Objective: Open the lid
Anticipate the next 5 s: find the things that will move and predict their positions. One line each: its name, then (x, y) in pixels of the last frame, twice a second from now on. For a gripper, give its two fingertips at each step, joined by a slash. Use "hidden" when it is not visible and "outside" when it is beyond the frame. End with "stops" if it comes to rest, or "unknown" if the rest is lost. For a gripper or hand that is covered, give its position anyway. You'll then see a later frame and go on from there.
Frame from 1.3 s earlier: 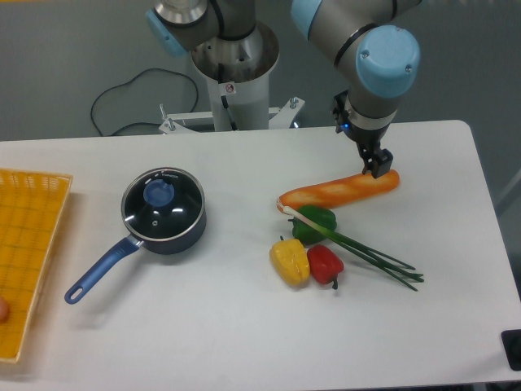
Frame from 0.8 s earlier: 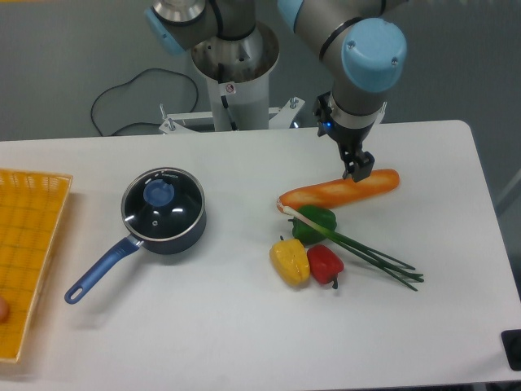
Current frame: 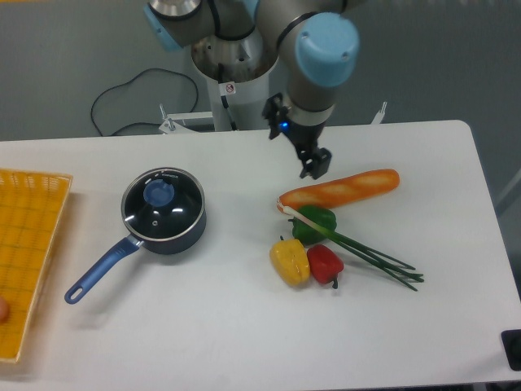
gripper: (306, 172)/(276, 137) (256, 199)/(223, 168) (230, 204)/(192, 179) (205, 207)/(164, 189) (188, 205)/(148, 187) (180, 209)/(143, 190) (176, 211)/(140, 192) (175, 209)/(140, 190) (176, 208)/(140, 189) (177, 207)/(142, 188) (175, 206)/(148, 190)

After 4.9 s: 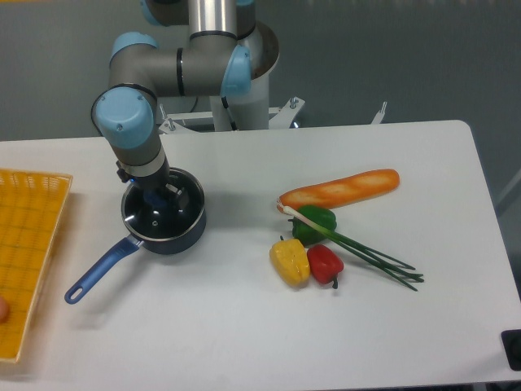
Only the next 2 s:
glass pot lid with blue knob: (163, 204) (168, 206) (173, 208) (184, 212) (190, 214)
gripper: (176, 207)/(145, 189) (173, 204)/(154, 192) (175, 205)/(155, 193) (182, 208)/(161, 196) (211, 212)/(191, 199)

